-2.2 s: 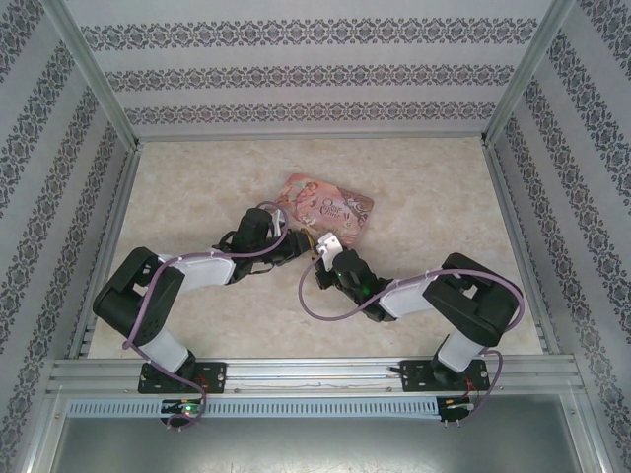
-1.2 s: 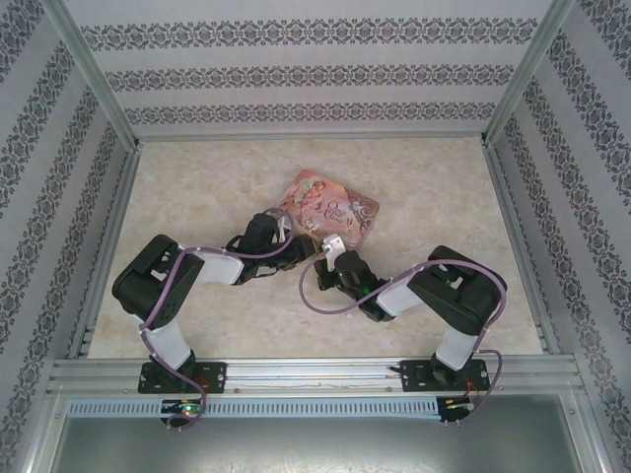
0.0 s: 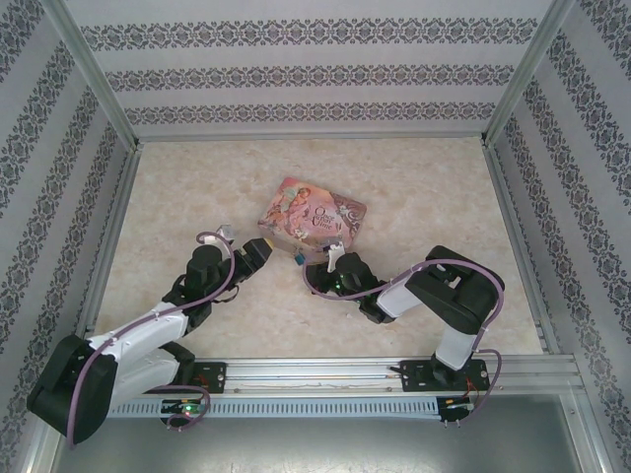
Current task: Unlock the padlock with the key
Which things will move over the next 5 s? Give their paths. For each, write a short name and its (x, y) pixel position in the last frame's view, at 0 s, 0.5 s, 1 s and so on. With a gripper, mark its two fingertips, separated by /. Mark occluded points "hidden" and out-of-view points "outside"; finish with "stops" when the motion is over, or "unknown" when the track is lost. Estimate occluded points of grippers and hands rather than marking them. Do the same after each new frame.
robot's left gripper: (260, 253)/(271, 244) (273, 259)/(281, 249) (282, 259)/(288, 250) (293, 259)/(296, 250) (297, 253)/(298, 249) (298, 247)/(298, 245) (296, 238)/(297, 237) (298, 247)/(298, 246) (296, 252)/(297, 250) stops
robot's right gripper: (305, 268)/(305, 268) (304, 267)/(304, 267) (302, 266)/(302, 266) (301, 265)/(301, 265) (300, 263)/(300, 263) (307, 256)/(313, 257) (331, 256)/(345, 244) (323, 265)/(332, 242) (310, 268)/(312, 255) (305, 264)/(306, 255) (303, 264)/(304, 259)

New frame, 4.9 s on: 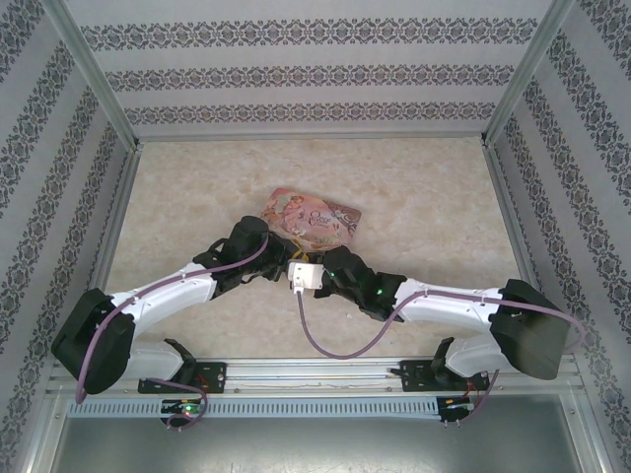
small blue padlock: (296, 254) (295, 252) (294, 250) (296, 258) (298, 264) (304, 266) (314, 271) (314, 272) (308, 273) (308, 270) (310, 266)
small silver key: hidden hidden hidden hidden hidden (314, 274) (323, 279) (318, 282) (303, 281) (302, 278) (304, 274)
robot's left gripper: (298, 254)/(299, 252) (297, 251)/(298, 249) (297, 251)/(298, 249) (295, 256)/(296, 254) (295, 263)/(298, 258) (279, 261)/(289, 248) (270, 240)/(289, 231) (262, 236)/(286, 229) (241, 238)/(269, 228) (242, 239)/(269, 230) (256, 240)/(276, 231)
robot's right gripper: (303, 264)/(304, 259) (303, 259)/(303, 259) (303, 257)/(303, 256) (302, 261)/(302, 261) (304, 267)/(304, 267) (313, 276)/(313, 276) (329, 277)/(329, 277) (326, 283)/(327, 283) (328, 274)/(338, 273) (334, 267)/(353, 267) (332, 257)/(350, 256)

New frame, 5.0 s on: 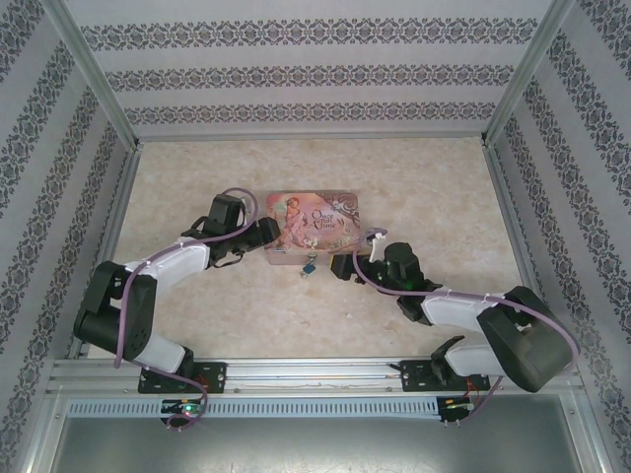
pink storybook tin box: (313, 228) (301, 223) (298, 223) (294, 224) stops
small blue padlock: (310, 266) (310, 259) (310, 258) (310, 257) (310, 257) (309, 257) (307, 255) (304, 254) (304, 255) stops
robot's left gripper: (256, 240)/(276, 231) (256, 247)/(275, 238) (255, 252)/(273, 242) (249, 240)/(266, 230) (272, 226)/(286, 219) (282, 231)/(297, 224) stops
robot's right gripper: (332, 257)/(350, 257) (327, 238)/(344, 238) (321, 232)/(338, 232) (330, 241)/(347, 239) (320, 250)/(334, 247) (309, 255)/(322, 252) (304, 252)/(316, 250) (301, 253)/(311, 250) (302, 253)/(308, 251) stops

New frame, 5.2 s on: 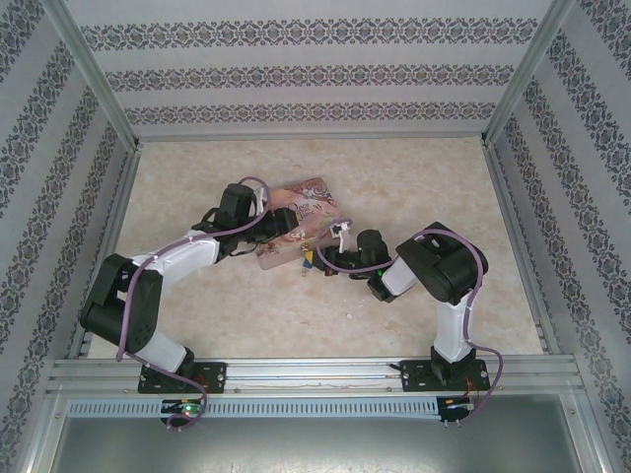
small blue padlock: (307, 260) (311, 257) (312, 252) (317, 245) (340, 233) (359, 252) (363, 276) (360, 293) (357, 299) (355, 301) (353, 304)
small silver key: (305, 271) (307, 268) (307, 262) (311, 255) (333, 245) (354, 264) (361, 288) (360, 306) (360, 310) stops
robot's left gripper: (285, 229)/(298, 222) (292, 236)/(305, 230) (294, 236)/(307, 230) (294, 236)/(307, 230) (279, 230)/(295, 225) (215, 232)/(248, 230) (179, 242)/(218, 241) (178, 242)/(218, 241) (180, 244)/(219, 243) (182, 246)/(221, 245) (176, 243)/(215, 239)
robot's right gripper: (308, 254)/(308, 254) (314, 250)/(314, 250) (316, 246)/(316, 246) (321, 239)/(321, 239) (345, 225)/(345, 225) (364, 243)/(364, 243) (366, 277)/(366, 277) (359, 290)/(359, 290) (356, 297)/(356, 297) (355, 294)/(361, 293) (365, 278)/(377, 277)

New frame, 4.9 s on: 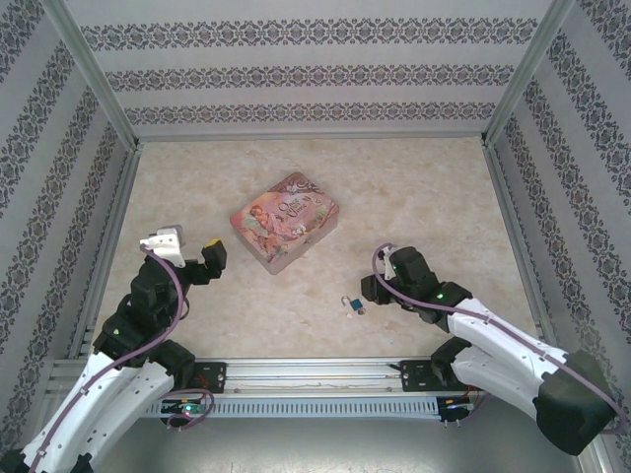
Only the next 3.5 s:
robot's left gripper: (178, 243)/(217, 240) (171, 241)/(211, 237) (162, 249)/(203, 243) (157, 247)/(195, 240) (156, 247)/(193, 239) (166, 245)/(201, 238) (183, 233)/(217, 231) (190, 231)/(223, 232)
robot's right gripper: (363, 284)/(374, 283) (380, 254)/(406, 252) (407, 235)/(442, 236) (408, 234)/(443, 235) (409, 224)/(443, 224) (407, 209)/(440, 209) stops

